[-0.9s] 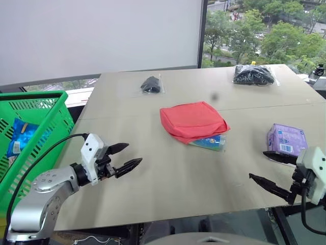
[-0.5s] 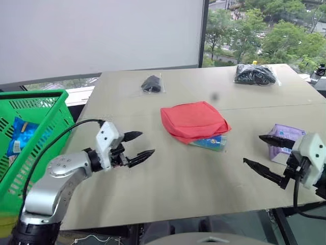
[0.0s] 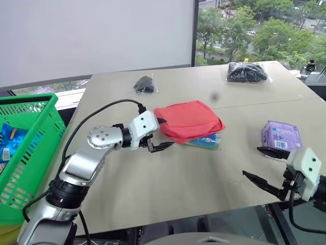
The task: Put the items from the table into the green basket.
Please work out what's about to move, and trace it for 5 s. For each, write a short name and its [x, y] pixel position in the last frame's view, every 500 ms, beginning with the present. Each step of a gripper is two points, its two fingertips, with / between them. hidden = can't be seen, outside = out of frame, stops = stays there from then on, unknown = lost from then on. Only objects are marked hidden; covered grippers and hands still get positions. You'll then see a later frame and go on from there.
red fabric pouch: [189, 121] [187, 120] [147, 113] [123, 115] [120, 118] [105, 123] [102, 126] [133, 113] [141, 110] [114, 120] [80, 138]
blue and green plastic-wrapped roll: [200, 139] [199, 138] [201, 137] [204, 137] [203, 137] [194, 135] [142, 100] [43, 96] hidden hidden hidden
purple soft package: [282, 140] [280, 139] [283, 141] [288, 143] [286, 143] [274, 135] [269, 133] [297, 155] [303, 160] [280, 141] [252, 125]
left gripper: [167, 121]/[175, 142] [179, 125]/[181, 132] [140, 117]/[143, 123] [116, 124]/[127, 137] [169, 122]/[176, 142] [194, 125]/[195, 140] [144, 99]/[149, 107] [48, 96]/[60, 101] [111, 87]/[117, 89] [214, 114]/[219, 118] [236, 120]/[242, 126]
right gripper: [257, 149]/[242, 171] [258, 149]/[243, 172] [252, 143]/[238, 167] [247, 140]/[233, 164] [252, 142]/[238, 165] [252, 146]/[236, 167] [232, 123]/[217, 148] [201, 105]/[193, 140] [212, 106]/[203, 139] [277, 136]/[257, 158] [310, 145]/[282, 160]

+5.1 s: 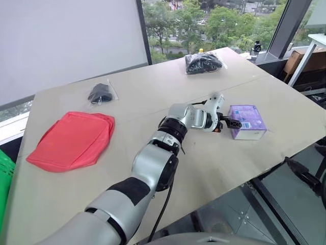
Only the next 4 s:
red fabric pouch: [73, 141] [77, 141] [80, 137] [92, 129] [111, 119] [121, 115] [123, 115] [136, 112] [154, 107]
purple soft package: [247, 122] [250, 121] [259, 124] [260, 125] [235, 104] [195, 93] [156, 87] [93, 98] [30, 136]
left gripper: [237, 120]/[242, 126] [231, 121]/[246, 134] [196, 114]/[205, 130] [184, 111]/[193, 128] [176, 111]/[188, 117] [166, 102]/[179, 103] [150, 90]/[160, 93] [89, 85]/[97, 89] [17, 92]/[25, 102]
right gripper: [315, 146]/[285, 159] [304, 128]/[298, 130] [278, 117]/[275, 120] [264, 120]/[261, 119] [239, 101]/[236, 99] [218, 93]/[213, 99] [211, 93]/[202, 111] [206, 97]/[199, 125] [199, 93]/[192, 125]

